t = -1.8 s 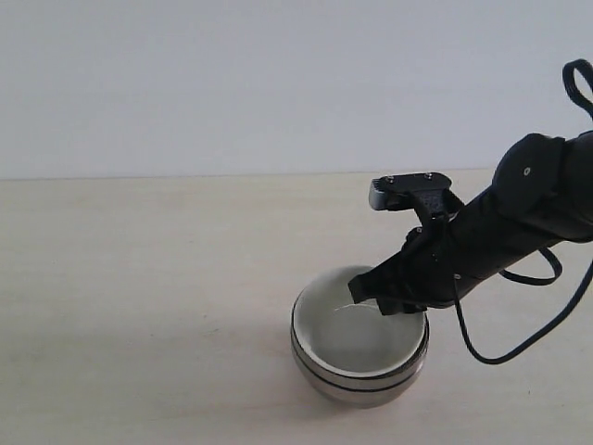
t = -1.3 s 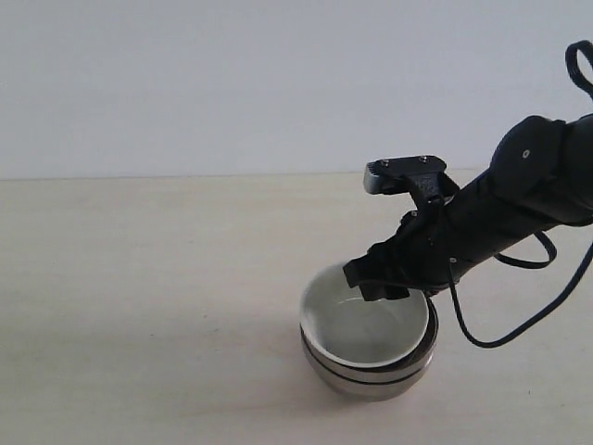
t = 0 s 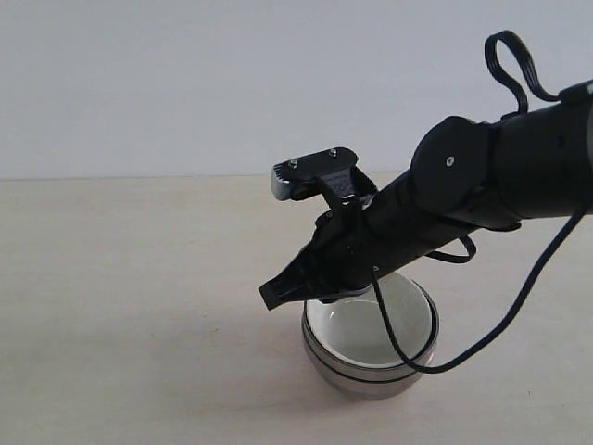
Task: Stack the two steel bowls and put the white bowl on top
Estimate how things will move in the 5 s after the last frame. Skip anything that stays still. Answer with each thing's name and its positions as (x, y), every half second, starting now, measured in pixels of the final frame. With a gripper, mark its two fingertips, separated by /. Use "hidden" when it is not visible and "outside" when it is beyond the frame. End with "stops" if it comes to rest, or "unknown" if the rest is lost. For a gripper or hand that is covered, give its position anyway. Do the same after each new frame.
robot's right gripper: (295, 291)/(295, 291) (321, 261)/(321, 261) (333, 275)/(333, 275) (333, 254)/(333, 254) (356, 274)/(356, 274) (348, 345)/(348, 344) outside outside (365, 400)/(365, 400) (344, 376)/(344, 375) (427, 135)/(427, 135)

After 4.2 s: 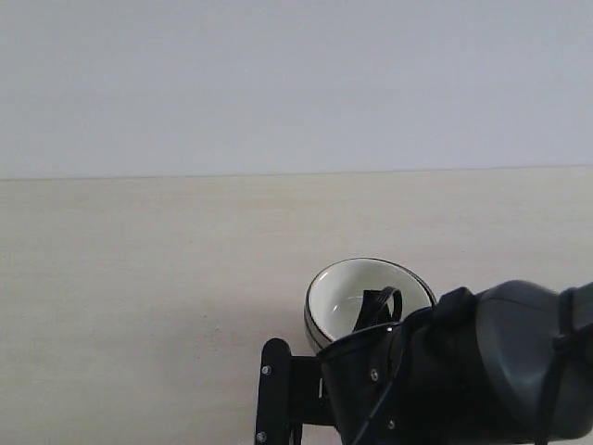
robot's right gripper: (367, 399)/(367, 399) (342, 293)/(343, 292) (574, 26)/(574, 26) outside outside outside outside outside outside outside outside

